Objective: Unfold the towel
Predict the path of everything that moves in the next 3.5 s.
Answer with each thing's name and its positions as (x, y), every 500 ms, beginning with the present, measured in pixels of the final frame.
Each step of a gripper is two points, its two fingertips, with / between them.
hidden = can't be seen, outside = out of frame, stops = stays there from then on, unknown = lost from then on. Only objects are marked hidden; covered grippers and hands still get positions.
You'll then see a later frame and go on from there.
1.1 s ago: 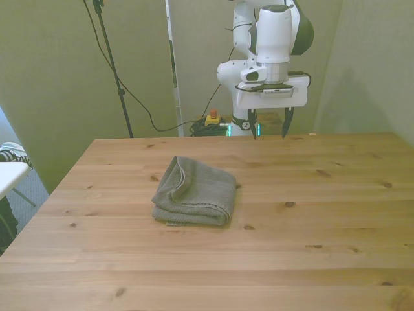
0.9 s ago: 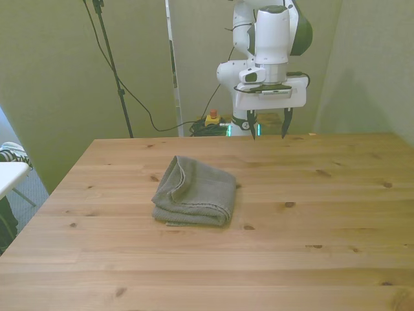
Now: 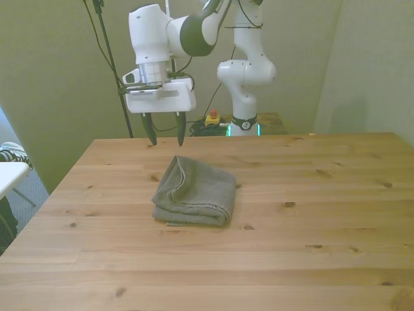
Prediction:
grey towel: (195, 194) (195, 194) (195, 194) (195, 194) (195, 194) (198, 194) (212, 196) (237, 199)
gripper: (155, 143)/(178, 144) (161, 167)/(185, 163) (168, 171)/(191, 163) (167, 170)/(188, 162) (173, 169)/(183, 165) (181, 161)/(182, 161) (251, 157)/(252, 157) (299, 171)/(299, 171)

